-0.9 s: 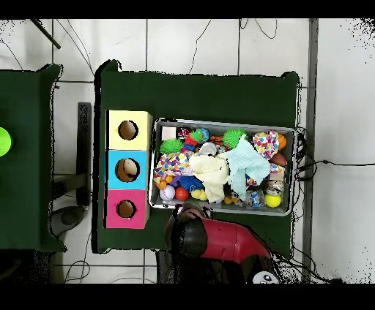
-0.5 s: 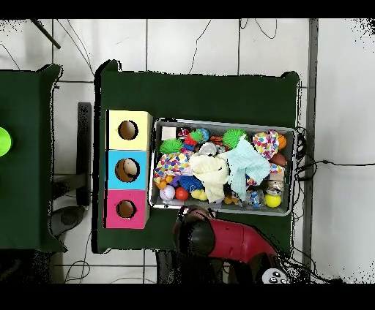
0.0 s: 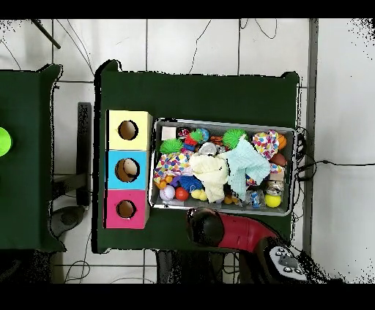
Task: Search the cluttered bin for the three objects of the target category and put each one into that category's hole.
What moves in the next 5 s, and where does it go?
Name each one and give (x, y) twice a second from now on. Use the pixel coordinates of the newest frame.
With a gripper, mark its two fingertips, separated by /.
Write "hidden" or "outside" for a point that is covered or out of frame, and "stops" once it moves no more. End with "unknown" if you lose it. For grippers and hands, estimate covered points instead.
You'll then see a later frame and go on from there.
gripper: (199, 212)/(210, 213) (201, 211)/(212, 212) (210, 212)/(221, 213) (219, 213)/(230, 215) (226, 213)/(237, 215) (234, 202)/(245, 204) (241, 192)/(252, 195) (244, 191)/(255, 193) (245, 186)/(256, 187) (247, 187)/(258, 187) (250, 192)/(261, 192)

